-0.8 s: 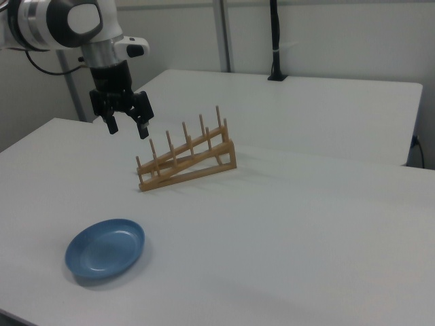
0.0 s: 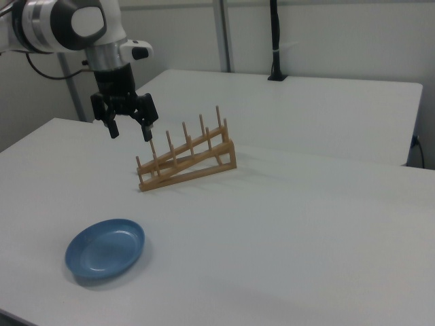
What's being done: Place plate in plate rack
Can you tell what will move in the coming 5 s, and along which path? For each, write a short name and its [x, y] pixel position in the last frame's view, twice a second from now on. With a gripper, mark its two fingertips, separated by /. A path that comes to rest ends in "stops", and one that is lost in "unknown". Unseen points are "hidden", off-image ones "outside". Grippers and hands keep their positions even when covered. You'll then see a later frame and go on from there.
blue plate: [105, 249] [105, 249] [105, 249] [107, 228] [109, 201] [124, 151] [149, 108] [173, 98] [176, 113] [180, 128] [181, 132]
gripper: [147, 140]/[116, 137] [151, 184]/[115, 187] [152, 229]/[126, 232] [140, 242]/[138, 242] [145, 211]/[143, 211] [147, 136]/[145, 136] [171, 92]/[170, 92] [181, 94]/[180, 94] [185, 109]/[185, 109] [190, 113]/[181, 116] [179, 104]/[164, 106]

